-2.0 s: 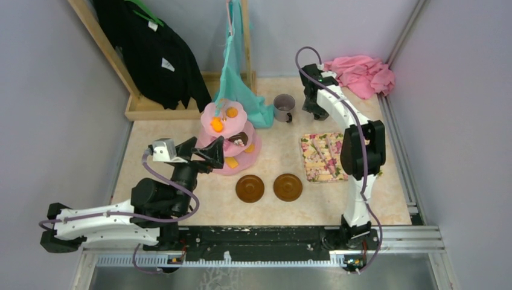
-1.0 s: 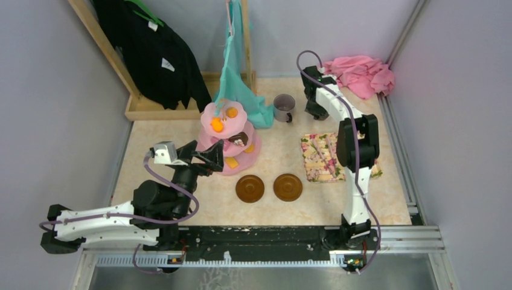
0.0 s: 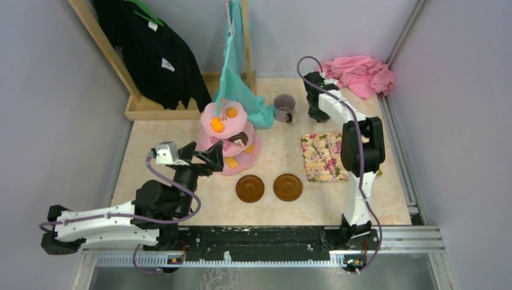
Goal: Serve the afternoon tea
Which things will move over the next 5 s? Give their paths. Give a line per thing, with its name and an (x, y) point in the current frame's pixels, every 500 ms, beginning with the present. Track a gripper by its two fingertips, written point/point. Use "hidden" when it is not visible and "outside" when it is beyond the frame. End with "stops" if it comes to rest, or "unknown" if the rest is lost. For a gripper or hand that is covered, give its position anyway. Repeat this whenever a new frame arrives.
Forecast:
robot's left gripper: (197, 141)/(222, 140) (193, 141)/(218, 139) (190, 139)/(214, 136) stops
robot's right gripper: (319, 119)/(322, 120) (322, 120)/(325, 121) (296, 145)/(300, 145) (268, 188)/(271, 187) (257, 190)/(260, 188) (256, 188)/(259, 186) (254, 189)/(257, 188) stops

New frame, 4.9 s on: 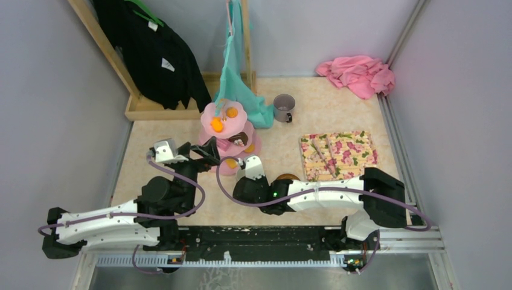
robot's right gripper: (252, 190)/(256, 189) (250, 192)/(257, 189) (249, 193)/(258, 189) (247, 194)/(260, 189) (246, 193)/(261, 187) (264, 163)/(284, 159) (286, 126)/(304, 123) (284, 117)/(299, 113) (283, 114)/(297, 112) (285, 119)/(290, 118) (287, 120)/(289, 119)

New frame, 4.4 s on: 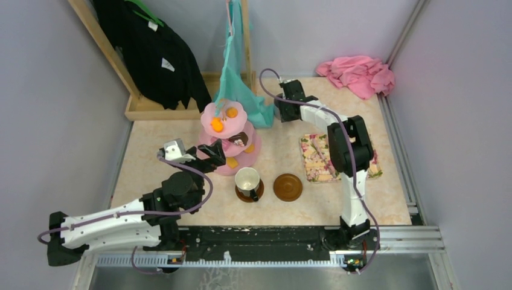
purple-grey mug: (284, 107) (282, 109) (280, 111) (278, 124) (284, 150) (289, 173) (288, 176) (288, 178) stops
robot's right gripper: (284, 119)/(292, 117) (287, 120)/(289, 119) (290, 117)/(292, 117) (283, 147)/(286, 145) (291, 181)/(294, 180) (295, 191)/(298, 190) (293, 195)/(296, 194) stops

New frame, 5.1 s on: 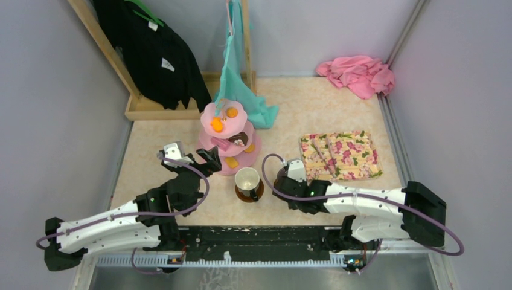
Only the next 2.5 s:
robot's left gripper: (192, 153)/(215, 147) (192, 154)/(215, 147) (187, 140)/(212, 133) (183, 86)/(214, 78) (144, 65)/(167, 55) (149, 135)/(169, 126)
robot's right gripper: (292, 199)/(295, 198) (288, 201)/(301, 198) (275, 197)/(299, 189) (277, 132)/(306, 129) (324, 89)/(349, 94) (337, 111)/(360, 119)

